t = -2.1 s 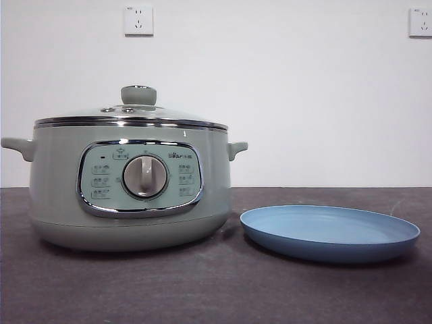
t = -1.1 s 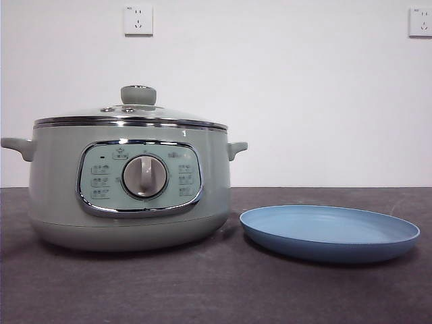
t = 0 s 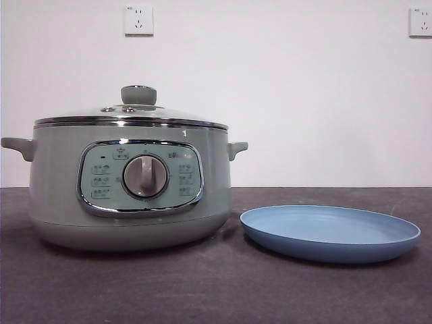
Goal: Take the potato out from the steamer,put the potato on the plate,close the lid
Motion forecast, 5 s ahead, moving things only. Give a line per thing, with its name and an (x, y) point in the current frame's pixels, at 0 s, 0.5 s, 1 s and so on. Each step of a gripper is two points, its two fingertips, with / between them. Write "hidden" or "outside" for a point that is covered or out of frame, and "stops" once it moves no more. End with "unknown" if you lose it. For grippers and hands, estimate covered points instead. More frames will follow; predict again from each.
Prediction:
glass steamer lid: (131, 113) (131, 113) (131, 113) (131, 113) (131, 113) (131, 112) (128, 71) hidden hidden hidden hidden
left gripper: outside outside (104, 26)/(151, 13) (125, 83)/(173, 68) (121, 106)/(167, 102) (127, 103)/(156, 103) (123, 53)/(151, 57) outside outside outside outside
right gripper: outside outside outside outside outside outside outside outside (150, 27)/(201, 46) (118, 121)/(176, 140) (127, 158)/(169, 166)

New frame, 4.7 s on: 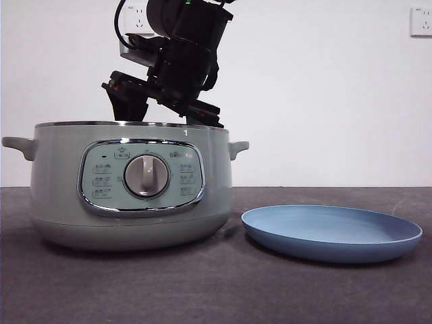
glass steamer lid: hidden hidden hidden hidden hidden hidden hidden (131, 21) (130, 65) (132, 106) (134, 113)
brown potato: hidden hidden hidden hidden (344, 175) (344, 219) stops
left gripper: outside outside outside outside outside outside outside outside (124, 80)/(153, 78) (127, 94)/(157, 92) (123, 102)/(160, 98)
right gripper: (121, 154)/(179, 169) (130, 160)/(163, 165) outside outside (327, 165)/(364, 159) (325, 203)/(371, 202) (311, 138)/(374, 150) (324, 32)/(381, 45) (341, 0)/(393, 4) stops

